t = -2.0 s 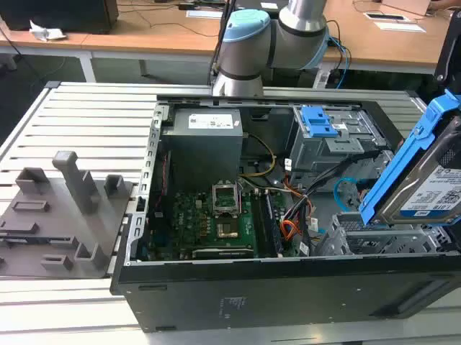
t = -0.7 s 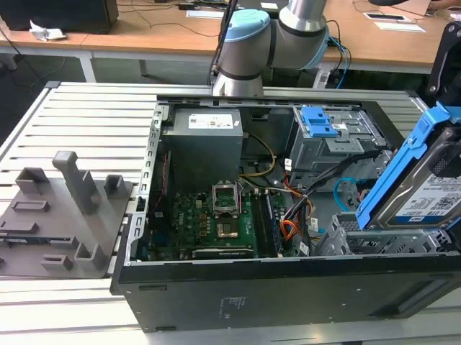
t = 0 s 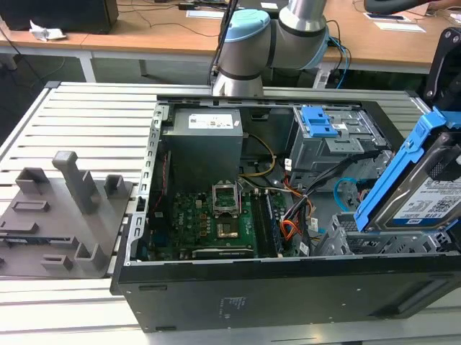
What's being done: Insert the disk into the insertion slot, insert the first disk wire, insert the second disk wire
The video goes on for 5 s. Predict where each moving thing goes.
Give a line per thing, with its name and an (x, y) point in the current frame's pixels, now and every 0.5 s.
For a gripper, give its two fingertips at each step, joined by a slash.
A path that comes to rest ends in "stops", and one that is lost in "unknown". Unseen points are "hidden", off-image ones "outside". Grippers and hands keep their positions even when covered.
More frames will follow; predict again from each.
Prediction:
hard disk in blue caddy: (440, 180) (436, 184) (432, 186) (429, 184) (426, 183) (423, 181) (421, 181) (420, 181) (419, 181) (418, 182) (415, 184)
gripper: (421, 154)/(436, 174) (416, 160)/(431, 180) (414, 163)/(428, 184) (411, 167)/(425, 187) (409, 169)/(422, 189) (404, 160)/(416, 179) (402, 155)/(414, 174) (401, 154)/(413, 172) (399, 158)/(411, 176) (398, 160)/(410, 178) (396, 160)/(407, 178)

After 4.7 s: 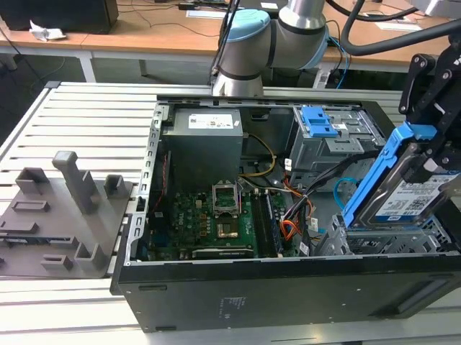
hard disk in blue caddy: (417, 182) (414, 185) (411, 189) (408, 192) (405, 196) (402, 200) (398, 204) (396, 207) (393, 211) (375, 235) (364, 249)
gripper: (397, 160)/(409, 178) (395, 160)/(406, 178) (392, 165)/(403, 183) (389, 170)/(399, 188) (385, 175)/(395, 192) (382, 180)/(391, 197) (379, 184)/(388, 201) (376, 187)/(386, 205) (374, 191)/(383, 208) stops

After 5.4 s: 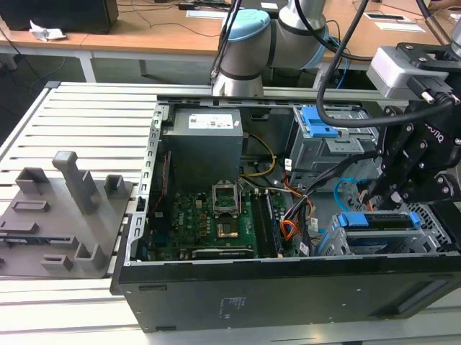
gripper: (374, 191)/(383, 209) (378, 199)/(378, 200) (378, 200)/(378, 200) (387, 199)/(387, 200) (392, 200)/(393, 200) (391, 205)/(391, 205) (392, 208)/(392, 209) (392, 209)/(392, 209) (392, 209)/(392, 209) (392, 208)/(392, 209) (397, 202)/(397, 202)

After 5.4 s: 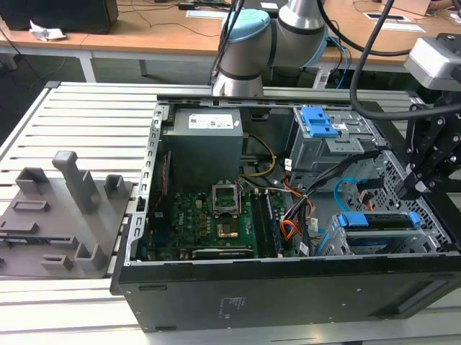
gripper: (403, 195)/(403, 195) (403, 194)/(403, 195) (399, 187)/(408, 203) (396, 182)/(406, 199) (390, 173)/(399, 189) (388, 170)/(397, 185) (385, 168)/(394, 183) (382, 166)/(391, 181) (378, 169)/(386, 184) (371, 166)/(378, 180) (367, 173)/(374, 186)

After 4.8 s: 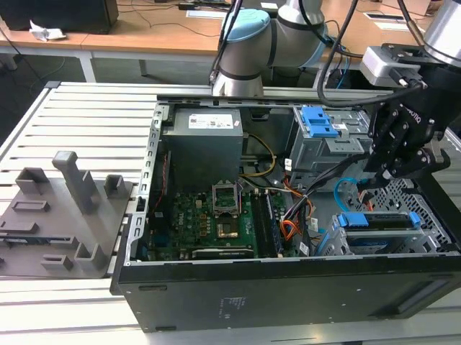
black power connector with red and orange wires: (369, 190) (368, 190) (368, 190) (367, 190) (368, 191) (371, 192) (375, 196) (378, 201) (380, 205) (382, 208) (384, 211)
gripper: (368, 170)/(375, 183) (367, 174)/(374, 187) (367, 174)/(374, 188) (369, 179)/(371, 183) (369, 179)/(371, 183) (374, 180)/(376, 183) (377, 186)/(379, 189) (382, 194)/(384, 198) (385, 200)/(387, 204) (388, 206)/(390, 210) (390, 210)/(393, 214)

